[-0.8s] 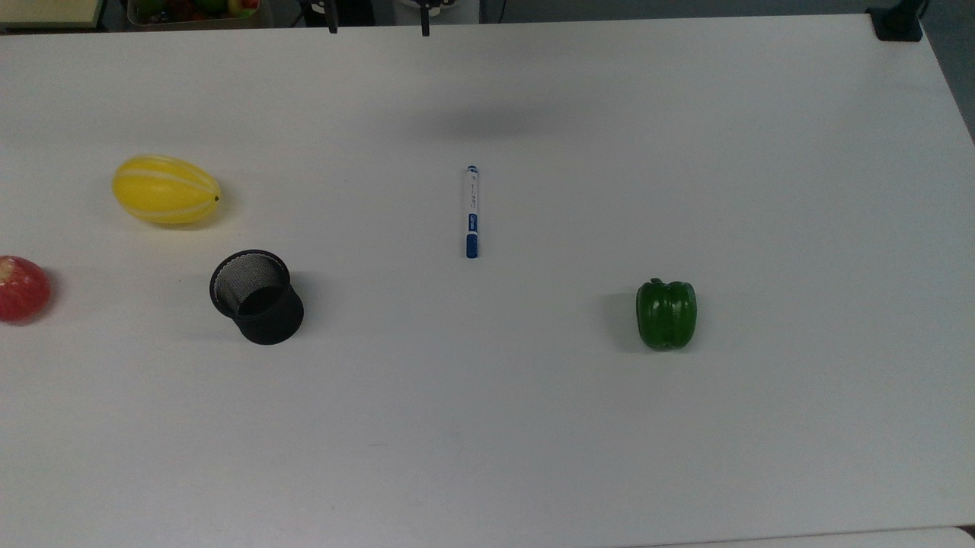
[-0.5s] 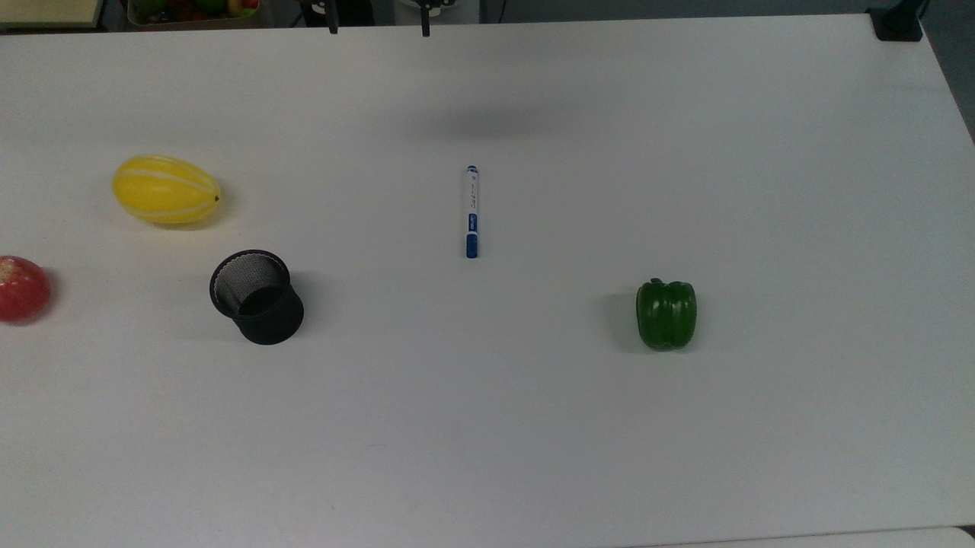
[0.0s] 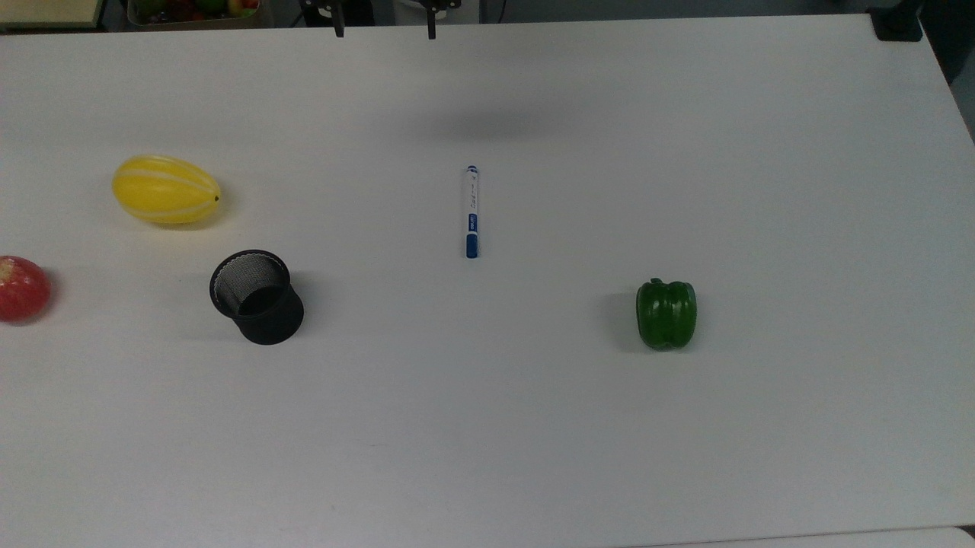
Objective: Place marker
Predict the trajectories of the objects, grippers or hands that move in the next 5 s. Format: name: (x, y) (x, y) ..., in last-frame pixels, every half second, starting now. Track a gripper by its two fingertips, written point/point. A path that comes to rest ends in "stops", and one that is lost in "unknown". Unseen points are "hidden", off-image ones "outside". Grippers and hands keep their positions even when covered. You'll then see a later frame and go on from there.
blue and white marker: (472, 212) (472, 212) (472, 212) (472, 212) (472, 212) (472, 212) (465, 212) (465, 212) (466, 206) (462, 169) (433, 136)
gripper: (344, 33)/(426, 34) (377, 75)/(457, 73) (392, 140)/(464, 138) (413, 189)/(480, 189) (429, 218)/(492, 218) (443, 228)/(483, 229) (453, 233)/(477, 233) (459, 233)/(472, 233) (461, 232)/(473, 232) (456, 182)/(469, 182) (425, 150)/(440, 151)

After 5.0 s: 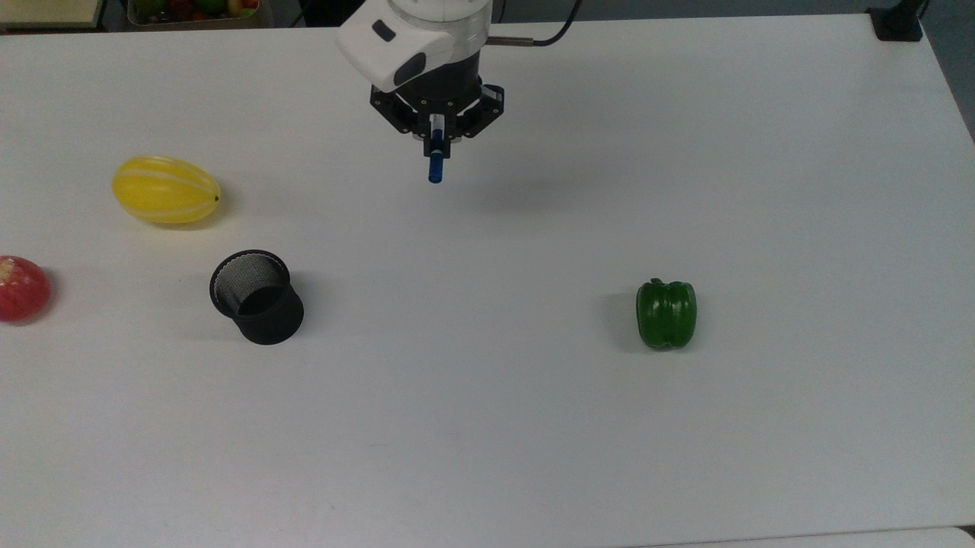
blue and white marker: (437, 135) (323, 148) (239, 187) (222, 247) (233, 288) (247, 304) stops
gripper: (428, 150)/(443, 151) (300, 150)/(314, 151) (218, 197)/(234, 200) (195, 261)/(211, 264) (216, 311)/(231, 313) (223, 322)/(238, 324) (212, 319)/(254, 325) (203, 309)/(284, 321) (284, 287)/(369, 290) (359, 154)/(443, 151) (368, 23)/(452, 19)

